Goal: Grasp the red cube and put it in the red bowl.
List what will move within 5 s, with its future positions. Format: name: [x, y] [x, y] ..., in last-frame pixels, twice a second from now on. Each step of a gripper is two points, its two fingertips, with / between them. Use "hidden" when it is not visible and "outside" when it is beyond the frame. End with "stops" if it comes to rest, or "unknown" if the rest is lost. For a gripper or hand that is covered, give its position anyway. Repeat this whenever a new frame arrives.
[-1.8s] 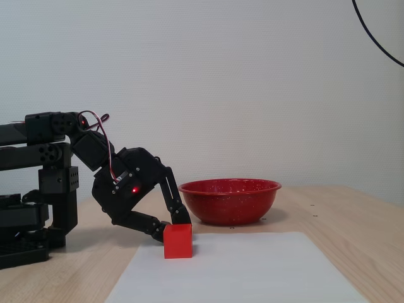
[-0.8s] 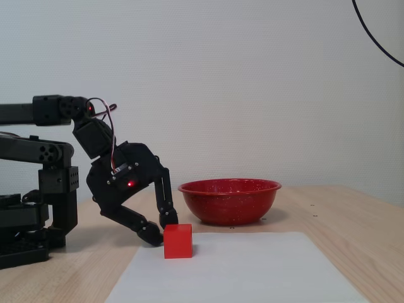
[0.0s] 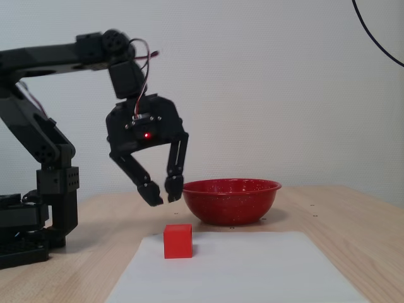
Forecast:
red cube: [178, 241] [178, 241] [178, 241] [178, 241] [178, 241] [178, 241] [178, 241] [178, 241] [186, 240] [201, 202] [222, 155]
black two-finger gripper: [158, 204]/[173, 201] [140, 206]/[198, 199] [137, 214]/[210, 214] [136, 225]/[213, 229] [140, 234]/[217, 240] [146, 243]/[222, 248] [151, 246]/[225, 250] [157, 247]/[227, 250] [169, 249]/[203, 253] [184, 211]/[219, 212] [210, 167]/[239, 159]

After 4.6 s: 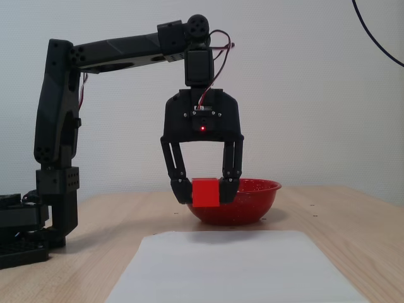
red cube: [206, 193] [227, 146] [235, 164] [242, 178] hidden hidden hidden hidden hidden hidden hidden
black two-finger gripper: [189, 202]/[223, 202] [215, 158]/[242, 148] [226, 176]/[249, 164] [231, 191]/[253, 177] [220, 189]/[246, 171] [231, 152]/[242, 145] [215, 170]/[223, 163] [199, 197]/[208, 189] [198, 215]/[206, 205] [191, 228]/[198, 219] [178, 241]/[186, 234]

